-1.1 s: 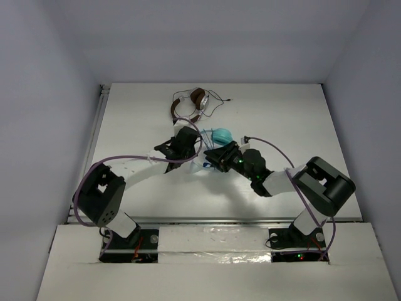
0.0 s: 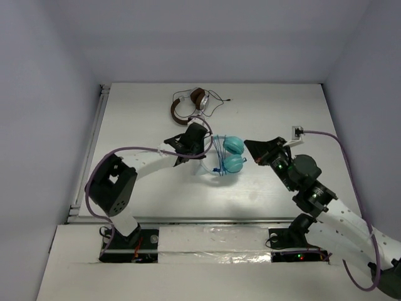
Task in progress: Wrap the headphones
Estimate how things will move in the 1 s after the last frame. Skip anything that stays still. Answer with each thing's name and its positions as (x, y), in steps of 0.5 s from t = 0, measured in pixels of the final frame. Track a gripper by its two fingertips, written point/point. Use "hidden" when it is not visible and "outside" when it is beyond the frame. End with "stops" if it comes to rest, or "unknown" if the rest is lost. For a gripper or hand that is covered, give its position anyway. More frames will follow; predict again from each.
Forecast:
robot's left gripper: (200, 153)/(203, 153) (193, 154)/(204, 155) (170, 127)/(194, 126)
robot's right gripper: (246, 139)/(246, 139) (260, 140)/(271, 143) (312, 133)/(312, 133)

